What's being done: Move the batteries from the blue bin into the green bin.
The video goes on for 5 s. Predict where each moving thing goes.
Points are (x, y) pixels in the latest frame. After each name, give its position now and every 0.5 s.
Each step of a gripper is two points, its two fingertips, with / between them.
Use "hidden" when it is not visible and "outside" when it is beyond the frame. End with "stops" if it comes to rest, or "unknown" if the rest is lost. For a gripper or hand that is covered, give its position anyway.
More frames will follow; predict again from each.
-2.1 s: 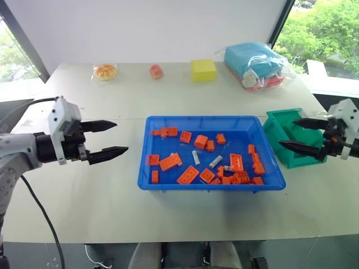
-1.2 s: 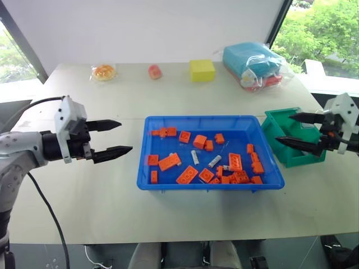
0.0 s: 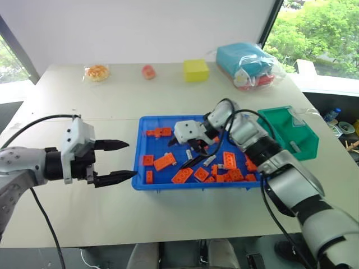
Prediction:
grey battery: (171, 159) (168, 159) (167, 159) (167, 159) (168, 160) (171, 163) (170, 163) (171, 163) (171, 162) (210, 142) (275, 124)
long orange brick: (164, 161) (162, 162) (161, 162) (162, 163) (161, 163) (162, 155) (169, 133) (169, 133) (169, 133) (170, 133) (172, 132)
left gripper: (130, 145)/(138, 172) (125, 147)/(134, 175) (125, 140)/(136, 167) (127, 137)/(137, 164) (127, 137)/(136, 164) (126, 136)/(137, 163) (128, 134)/(138, 161) (134, 135)/(142, 163) (136, 134)/(144, 162) (138, 135)/(146, 163) (142, 133)/(149, 161)
right gripper: (168, 146)/(179, 169) (156, 152)/(168, 174) (161, 150)/(166, 162) (162, 145)/(167, 161) (156, 151)/(164, 172) (161, 149)/(163, 162) (172, 132)/(171, 145) (174, 147)/(171, 163) (175, 154)/(172, 165) (212, 140)/(209, 144) (279, 114)/(272, 121)

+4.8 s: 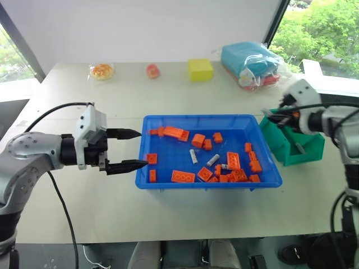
grey battery: (270, 115) (282, 137) hidden (282, 138) (282, 138) (278, 136) (279, 136) hidden hidden hidden (280, 136)
grey battery: (193, 156) (190, 156) (191, 156) (188, 156) (187, 154) (254, 126) (285, 133) hidden hidden hidden (284, 147)
grey battery: (213, 160) (209, 159) (210, 160) hidden (208, 160) (205, 159) (206, 158) (206, 159) (206, 159) (201, 153) (246, 113)
grey battery: (229, 167) (225, 166) (226, 167) hidden (224, 166) stops
long orange brick: (173, 132) (169, 132) (170, 132) (169, 132) stops
long orange brick: (233, 161) (229, 159) (230, 160) (229, 160) stops
left gripper: (142, 134)/(149, 163) (143, 131)/(150, 159) (144, 130)/(151, 157) (145, 130)/(152, 157) (144, 129)/(152, 157) (145, 129)/(152, 157) (146, 128)/(153, 156) (149, 126)/(156, 154) (147, 126)/(155, 154) (145, 123)/(155, 150) (146, 121)/(155, 149)
right gripper: (270, 114)/(267, 117) (292, 114)/(279, 127) (223, 137)/(211, 148) (192, 148)/(181, 160) (186, 150)/(181, 156) (254, 127)/(249, 131) (262, 112)/(255, 124) (223, 129)/(222, 147) (208, 141)/(212, 159) (203, 146)/(203, 155) (248, 106)/(244, 113)

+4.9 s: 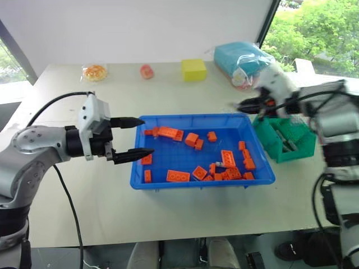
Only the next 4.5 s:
grey battery: (237, 106) (281, 137) hidden (282, 138) (281, 138) hidden hidden hidden (279, 138) (280, 138)
grey battery: (224, 165) (222, 164) (222, 164) (222, 164) (222, 164) (223, 163) (222, 162) (223, 156) (259, 131) (284, 129)
long orange brick: (228, 159) (225, 158) (225, 158) (226, 158) (220, 154) (198, 149) (184, 148) stops
left gripper: (145, 122)/(155, 150) (148, 118)/(156, 146) (150, 122)/(159, 149) (152, 124)/(160, 151) (151, 122)/(160, 150) (150, 118)/(160, 146) (150, 118)/(160, 146) (150, 114)/(159, 142) (149, 114)/(158, 141) (144, 117)/(153, 143)
right gripper: (238, 104)/(236, 109) (288, 115)/(274, 127) (259, 129)/(241, 145) (236, 138)/(217, 158) (224, 135)/(210, 158) (210, 132)/(201, 149) (216, 144)/(215, 159) (220, 149)/(219, 158) (256, 128)/(254, 133) (286, 114)/(280, 127)

